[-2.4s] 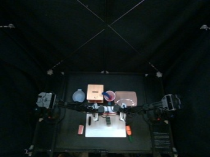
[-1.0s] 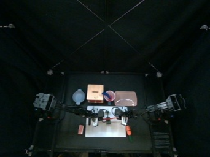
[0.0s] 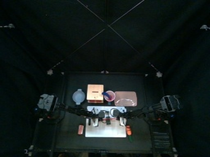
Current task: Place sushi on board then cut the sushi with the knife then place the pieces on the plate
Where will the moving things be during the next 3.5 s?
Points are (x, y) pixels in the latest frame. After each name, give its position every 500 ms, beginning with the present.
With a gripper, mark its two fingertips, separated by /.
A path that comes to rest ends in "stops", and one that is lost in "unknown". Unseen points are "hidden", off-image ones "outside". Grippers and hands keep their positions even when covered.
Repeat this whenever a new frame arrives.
robot's right gripper: (117, 118)/(117, 117) (117, 117)/(117, 116) (117, 116)/(117, 115) (118, 119)/(118, 118) (118, 119)/(118, 118) (118, 119)/(118, 119) (118, 121)/(118, 120) (118, 123)/(118, 123)

